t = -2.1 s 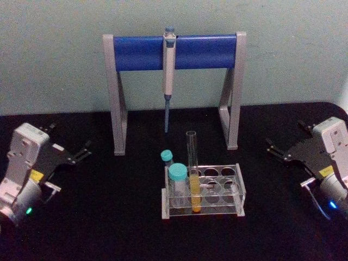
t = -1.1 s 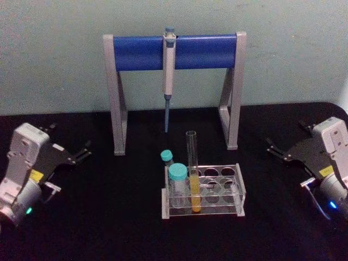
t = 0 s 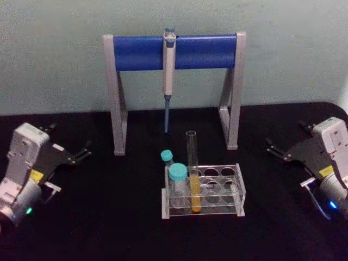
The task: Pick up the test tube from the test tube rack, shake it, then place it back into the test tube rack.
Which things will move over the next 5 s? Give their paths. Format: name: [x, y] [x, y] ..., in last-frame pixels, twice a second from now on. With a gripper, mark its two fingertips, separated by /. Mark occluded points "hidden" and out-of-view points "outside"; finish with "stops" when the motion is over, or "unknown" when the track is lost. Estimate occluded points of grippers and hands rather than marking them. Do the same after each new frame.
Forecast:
robot's right gripper: [270, 139]/[301, 122] [270, 139]/[301, 122] [270, 139]/[301, 122] [270, 139]/[301, 122] [269, 141]/[300, 124] [251, 153]/[282, 135] [222, 172]/[249, 153] [196, 176]/[221, 154] [183, 166]/[206, 144] [179, 162]/[202, 140] [177, 161]/[199, 140]

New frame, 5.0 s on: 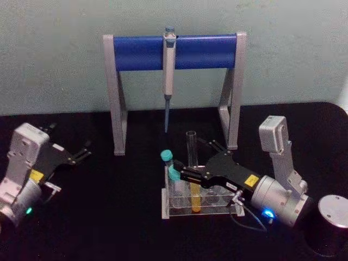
glass test tube with orange liquid: [194, 172] [194, 171] [194, 171] [195, 171] [195, 170] [196, 165] [200, 160] [206, 135] [209, 117] [206, 113] [206, 114]
robot's right gripper: [177, 161]/[199, 140] [177, 161]/[200, 140] [180, 156]/[195, 143] [186, 153]/[192, 147] [187, 152]/[192, 147] [189, 147]/[195, 142] [193, 142]/[199, 137] [200, 118]/[207, 112] [203, 99]/[210, 94] [200, 96]/[207, 91] [200, 96]/[207, 91]

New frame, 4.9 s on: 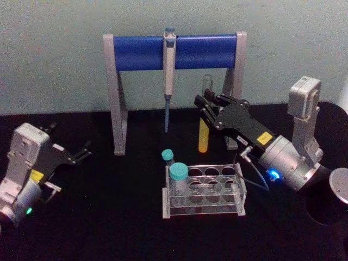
glass test tube with orange liquid: [206, 114] [214, 113] [224, 119] [219, 127] [215, 118] [218, 115] [218, 116] [212, 117] [206, 119] [215, 118] [224, 116]
robot's right gripper: [200, 96]/[207, 91] [204, 96]/[211, 92] [226, 102]/[234, 97] [202, 112]/[209, 107] [207, 98]/[214, 94] [211, 97]/[218, 92] [225, 107]/[232, 102] [209, 119]/[215, 113] [201, 102]/[207, 97] [208, 97]/[215, 93] [213, 97]/[220, 92]

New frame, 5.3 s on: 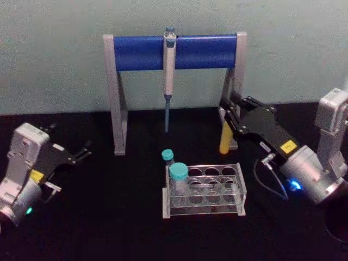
glass test tube with orange liquid: [230, 115] [222, 130] [213, 128] [210, 120] [215, 119] [216, 119] [216, 120] [213, 125] [206, 138] [201, 151] [200, 154]
robot's right gripper: [226, 98]/[234, 93] [226, 115]/[233, 109] [198, 113]/[205, 107] [208, 102]/[215, 97] [212, 101]/[219, 97] [212, 101]/[219, 97] [211, 102]/[218, 97] [209, 105]/[216, 100] [202, 120]/[208, 114] [196, 134]/[201, 128] [194, 138]/[199, 131]

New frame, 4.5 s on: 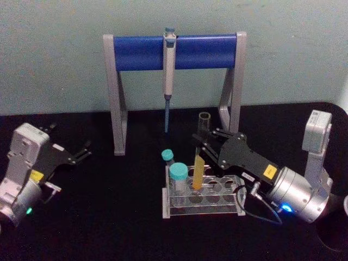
glass test tube with orange liquid: [201, 151] [200, 154] [197, 162] [196, 169] [196, 171] stops
robot's right gripper: [196, 134]/[201, 128] [194, 138]/[199, 131] [192, 145]/[197, 139] [190, 153]/[195, 147] [190, 155]/[195, 149] [188, 156]/[196, 148] [182, 161]/[200, 142] [181, 163]/[202, 141] [183, 157]/[205, 133] [215, 118]/[245, 95] [258, 130]/[292, 118]

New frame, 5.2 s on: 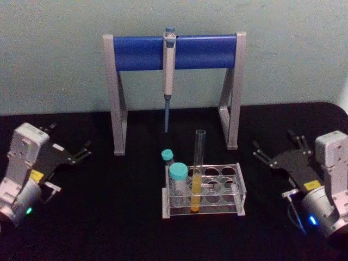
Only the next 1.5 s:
robot's right gripper: [257, 144]/[290, 133] [250, 164]/[280, 153] stops

